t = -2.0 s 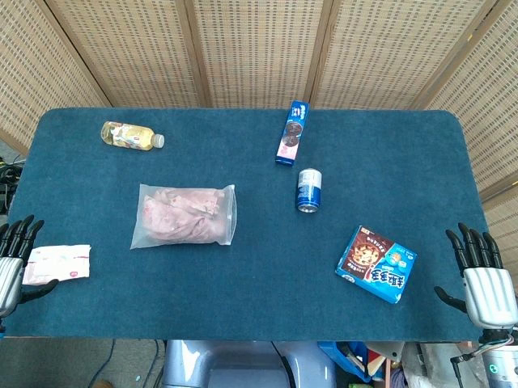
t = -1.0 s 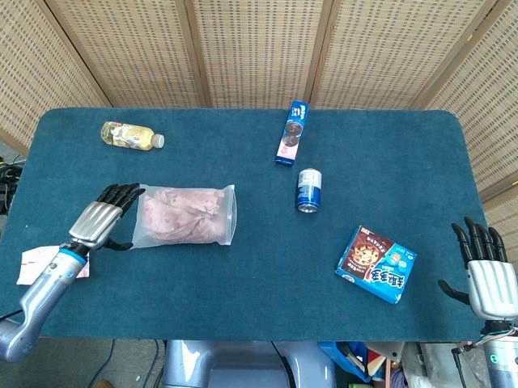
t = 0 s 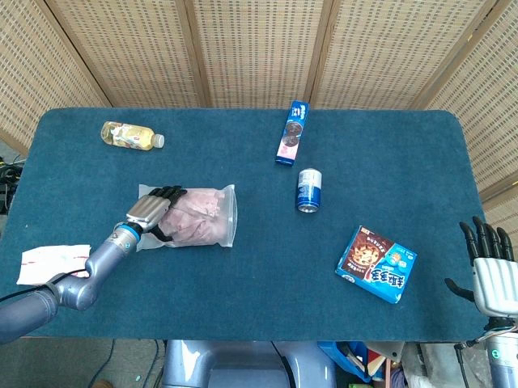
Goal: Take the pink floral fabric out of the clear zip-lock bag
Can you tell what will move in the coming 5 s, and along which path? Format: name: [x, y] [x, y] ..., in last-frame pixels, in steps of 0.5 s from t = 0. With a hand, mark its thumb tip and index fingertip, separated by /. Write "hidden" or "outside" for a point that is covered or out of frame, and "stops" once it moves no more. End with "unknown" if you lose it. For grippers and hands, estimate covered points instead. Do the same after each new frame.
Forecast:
clear zip-lock bag: [187, 217] [195, 215] [215, 201] [253, 200] [265, 197] [279, 199] [286, 201] [288, 202] [287, 199] stops
pink floral fabric: [187, 216] [197, 214] [215, 203] [252, 204] [264, 200] [277, 202] [284, 203] [287, 203] [287, 202] [288, 201] [289, 198]
left robot hand: [172, 239]/[186, 192] [179, 230]/[187, 202] [186, 218]/[202, 191] [219, 217]/[240, 192] [228, 210]/[250, 186] [240, 212]/[265, 188] [248, 213]/[272, 189] [252, 213]/[276, 190] [254, 210]/[277, 188] stops
right robot hand: [446, 280]/[461, 223] [442, 277]/[456, 220] [427, 254]/[439, 197] [402, 220]/[404, 173] [389, 216]/[390, 170] [363, 217]/[361, 174] [337, 220]/[330, 177] [327, 226]/[313, 178] [326, 228]/[307, 175] [324, 224]/[303, 175] [322, 218]/[308, 180]

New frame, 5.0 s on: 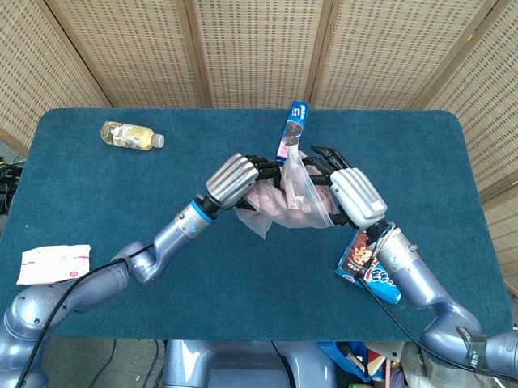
clear zip-lock bag: [287, 196] [285, 188] [275, 187] [274, 198] [289, 225] [286, 229] [276, 238] [275, 238] [270, 244] [266, 248] [265, 249]
pink floral fabric: [289, 198] [287, 189] [278, 187] [282, 198] [298, 221] [294, 223] [283, 231] [281, 232] [277, 237] [273, 240] [272, 241]
left robot hand: [255, 209]/[278, 187] [257, 208]/[282, 168] [238, 196]/[260, 142] [212, 185]/[226, 134] [199, 197]/[217, 152] [204, 215]/[224, 177] [220, 221]/[237, 190] [233, 225]/[247, 204] [243, 226]/[255, 206] [246, 227]/[255, 215] [245, 228]/[251, 218]
right robot hand: [322, 218]/[308, 180] [321, 217]/[309, 183] [318, 223]/[309, 191] [315, 226]/[308, 202] [311, 226]/[307, 214] [303, 226]/[299, 215] [296, 229]/[291, 218] [287, 230]/[283, 223] [282, 235]/[279, 228] [279, 236]/[276, 230] [278, 236]/[275, 230]

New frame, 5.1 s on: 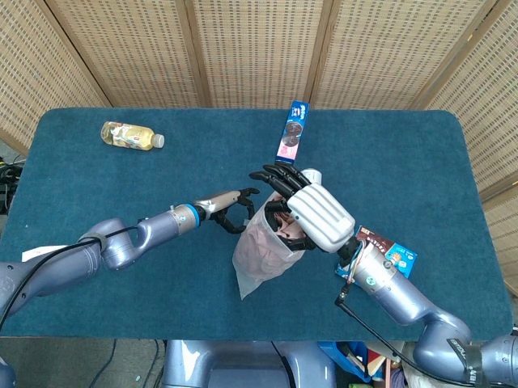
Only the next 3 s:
clear zip-lock bag: [265, 249] [265, 246] [261, 234] [238, 222] [193, 215] [153, 204] [146, 194]
pink floral fabric: [272, 241] [273, 238] [272, 228] [275, 212] [295, 207] [310, 212] [314, 219]
left robot hand: [244, 228]/[250, 218] [245, 225]/[248, 218] [225, 216]/[227, 210] [183, 205]/[185, 199] [137, 197]/[137, 191] [91, 185]/[96, 177] [47, 196]/[38, 172]
right robot hand: [278, 236]/[274, 230] [282, 234]/[278, 227] [293, 229]/[292, 221] [311, 219]/[315, 212] [333, 212]/[338, 205] [350, 212]/[355, 207] [390, 233]/[396, 197]

